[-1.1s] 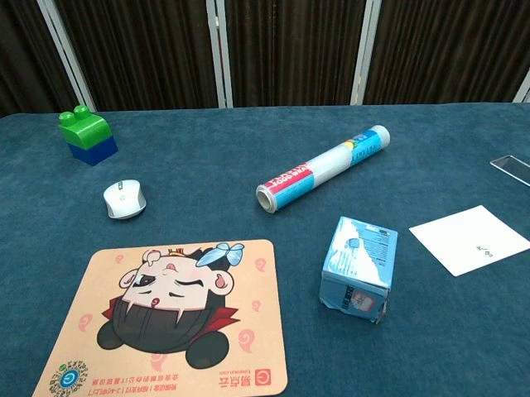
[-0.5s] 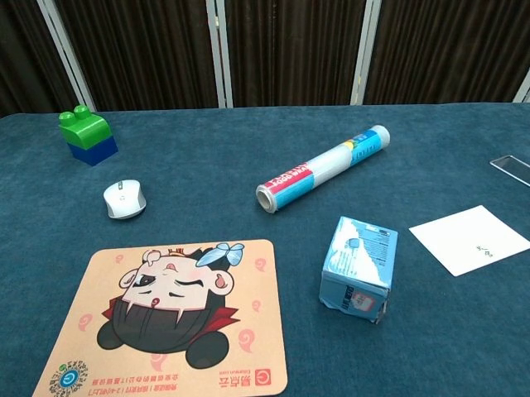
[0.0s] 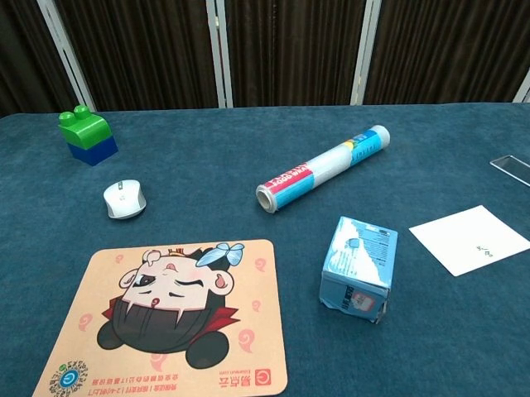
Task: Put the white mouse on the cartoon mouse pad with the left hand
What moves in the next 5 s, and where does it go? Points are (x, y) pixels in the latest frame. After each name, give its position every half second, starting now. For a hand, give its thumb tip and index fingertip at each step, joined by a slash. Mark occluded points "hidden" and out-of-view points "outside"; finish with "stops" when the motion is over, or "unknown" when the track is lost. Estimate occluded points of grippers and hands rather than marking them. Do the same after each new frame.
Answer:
white computer mouse: (125, 199) (125, 199) (125, 199) (125, 199) (125, 199) (125, 200) (128, 201) (152, 217) (180, 269) (179, 294) (188, 298)
left robot hand: outside outside outside (29, 178)/(100, 138) (75, 195)/(139, 163) (100, 205)/(151, 183) (106, 211)/(148, 192) (129, 226)/(174, 206) (153, 278)/(207, 257) (150, 299)/(218, 278) (144, 284)/(252, 234)

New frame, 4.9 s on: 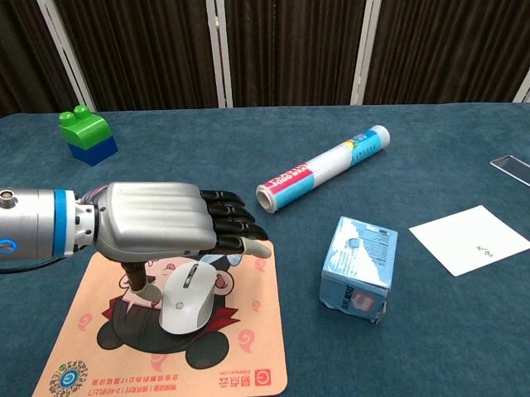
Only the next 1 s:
left robot hand: (159, 298)/(268, 254) (84, 229)/(188, 153) outside

